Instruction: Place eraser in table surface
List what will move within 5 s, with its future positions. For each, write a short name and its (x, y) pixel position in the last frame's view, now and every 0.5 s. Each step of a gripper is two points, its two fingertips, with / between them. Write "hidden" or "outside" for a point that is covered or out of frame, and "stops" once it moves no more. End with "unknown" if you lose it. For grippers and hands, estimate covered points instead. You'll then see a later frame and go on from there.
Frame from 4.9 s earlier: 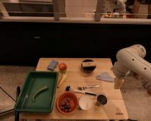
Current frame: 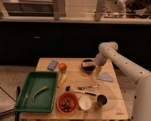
robot's right gripper: (96, 75)/(94, 63) (94, 74)/(91, 62) (93, 72)/(89, 60) (92, 69)/(88, 57) (90, 68)/(87, 58) (90, 68)/(86, 57) (91, 68)/(87, 57) (91, 68)/(87, 58) (90, 67)/(87, 59) (91, 68)/(88, 58) (91, 68)/(88, 58)

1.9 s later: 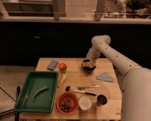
robot's right gripper: (90, 67)/(87, 58) (91, 68)/(86, 57) (91, 68)/(87, 57) (91, 68)/(87, 57) (91, 68)/(87, 58) (91, 68)/(88, 58) (91, 68)/(88, 58) (91, 69)/(88, 58) (91, 69)/(88, 59) (90, 68)/(88, 62) (89, 65)/(89, 64)

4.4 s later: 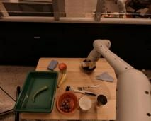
whiteboard eraser: (89, 64) (88, 66) (87, 67) (86, 68) (85, 69) (84, 71) (83, 72) (82, 73) (82, 75) (82, 76) (82, 77)
robot's right gripper: (90, 68)/(87, 61) (89, 65)/(89, 64) (89, 64)/(89, 64) (89, 62)/(89, 62) (88, 61)/(88, 60) (87, 62)/(87, 61) (84, 67)/(83, 67) (81, 72)/(81, 71) (81, 74)/(80, 73) (81, 76)/(81, 75) (82, 78)/(81, 75)

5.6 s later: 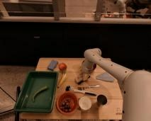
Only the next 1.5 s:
whiteboard eraser: (82, 78) (81, 79) (80, 80) (80, 80)
robot's right gripper: (83, 80)/(81, 75) (84, 82)/(79, 73) (84, 82)/(76, 70) (85, 80)/(78, 68)

